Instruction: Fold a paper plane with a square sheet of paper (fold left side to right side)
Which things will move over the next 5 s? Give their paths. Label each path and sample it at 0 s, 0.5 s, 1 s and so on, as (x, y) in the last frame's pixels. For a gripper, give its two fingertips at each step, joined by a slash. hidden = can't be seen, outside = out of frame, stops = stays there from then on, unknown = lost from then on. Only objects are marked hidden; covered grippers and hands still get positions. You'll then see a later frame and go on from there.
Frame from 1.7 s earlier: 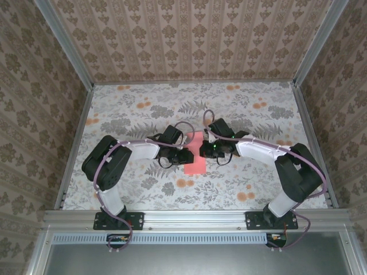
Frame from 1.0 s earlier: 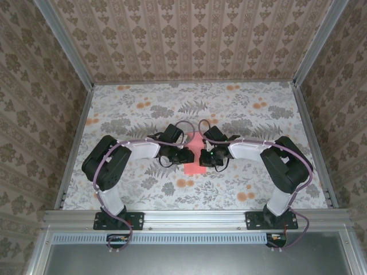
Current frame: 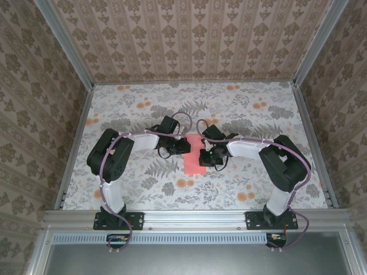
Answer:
robot's left gripper: (189, 152)/(190, 151) (187, 149)/(188, 149) (187, 137)/(188, 136) (186, 131)/(188, 130) (173, 125)/(176, 124) (183, 145)/(186, 144) (185, 146)/(188, 146) (186, 148)/(189, 147) (186, 148)/(189, 147) (186, 147)/(191, 146) (173, 137)/(183, 139)
robot's right gripper: (202, 165)/(202, 165) (202, 165)/(202, 165) (202, 165)/(202, 165) (202, 165)/(202, 165) (197, 158)/(203, 158) (208, 147)/(220, 150) (205, 156)/(213, 159) (201, 159)/(208, 162) (197, 158)/(204, 161) (195, 153)/(201, 156) (195, 146)/(200, 149)

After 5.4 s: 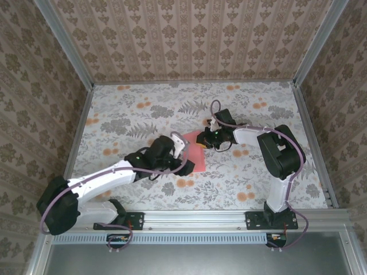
robot's left gripper: (180, 155)/(192, 164) (195, 157)/(208, 169) (195, 160)/(200, 165) (199, 162)/(199, 162) (197, 163)/(197, 163) (194, 161)/(194, 161) (193, 160)/(193, 160) (189, 158)/(189, 158) stops
robot's right gripper: (196, 143)/(197, 144) (196, 144)/(197, 145) (196, 144)/(197, 145) (196, 144)/(199, 146) (206, 137)/(212, 140) (203, 167)/(203, 167) (201, 170)/(201, 170) stops

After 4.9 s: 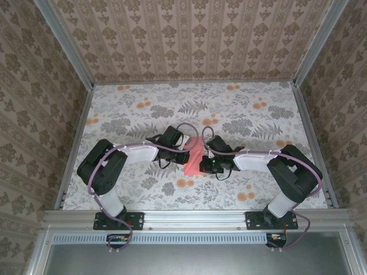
robot's right gripper: (201, 170)/(201, 170) (201, 170)/(201, 170) (201, 169)/(201, 169) (201, 170)/(201, 170) (201, 170)/(201, 170) (201, 170)/(201, 170) (202, 170)/(202, 170) (198, 159)/(198, 159) (194, 156)/(194, 156) (194, 157)/(194, 157) (197, 159)/(197, 159)

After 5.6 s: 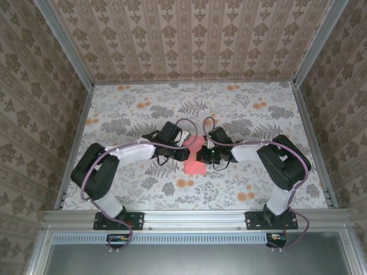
robot's left gripper: (184, 154)/(187, 155) (188, 165)/(190, 166) (191, 171)/(193, 171) (189, 170)/(192, 170) (188, 172)/(189, 172) (183, 175)/(185, 175) (187, 169)/(189, 169) stops
robot's right gripper: (197, 159)/(197, 159) (197, 159)/(197, 159) (197, 159)/(197, 159) (197, 159)/(197, 159) (197, 159)/(197, 159) (197, 159)/(197, 159) (197, 159)/(197, 159) (198, 159)/(198, 159) (192, 160)/(192, 160) (190, 165)/(190, 165) (191, 166)/(191, 166)

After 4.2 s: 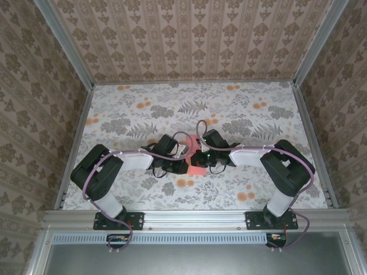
robot's left gripper: (186, 170)/(187, 170) (186, 170)/(187, 170) (186, 170)/(187, 170) (186, 170)/(187, 170) (187, 170)/(187, 170) (186, 169)/(187, 170) (186, 170)/(187, 170) (193, 164)/(194, 164) (191, 166)/(192, 166) (187, 170)/(188, 170) (180, 166)/(183, 167)
robot's right gripper: (191, 163)/(191, 163) (191, 166)/(191, 166) (192, 165)/(192, 165) (196, 161)/(196, 161) (203, 155)/(203, 155) (208, 149)/(208, 149) (197, 157)/(197, 157) (197, 157)/(197, 157) (198, 157)/(198, 157) (198, 158)/(198, 158) (198, 155)/(200, 155)

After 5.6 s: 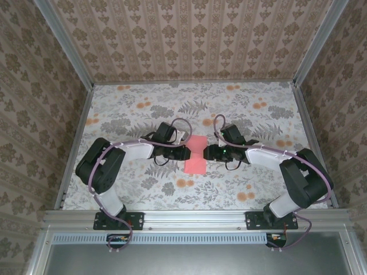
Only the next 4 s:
pink folded paper: (196, 155) (195, 154) (194, 152) (197, 133) (193, 113) (190, 114) (195, 118) hidden (181, 152)
robot's left gripper: (188, 156)/(190, 156) (187, 154)/(187, 154) (183, 153)/(187, 153) (165, 132)/(176, 131) (177, 124)/(184, 124) (183, 122)/(185, 122) (187, 127)/(187, 127) (179, 139)/(179, 139) (179, 152)/(179, 152)
robot's right gripper: (204, 155)/(213, 156) (197, 155)/(204, 157) (193, 155)/(194, 155) (202, 129)/(202, 129) (193, 121)/(193, 121) (191, 120)/(191, 120) (204, 122)/(208, 122) (240, 134)/(261, 137) (248, 136)/(270, 141)

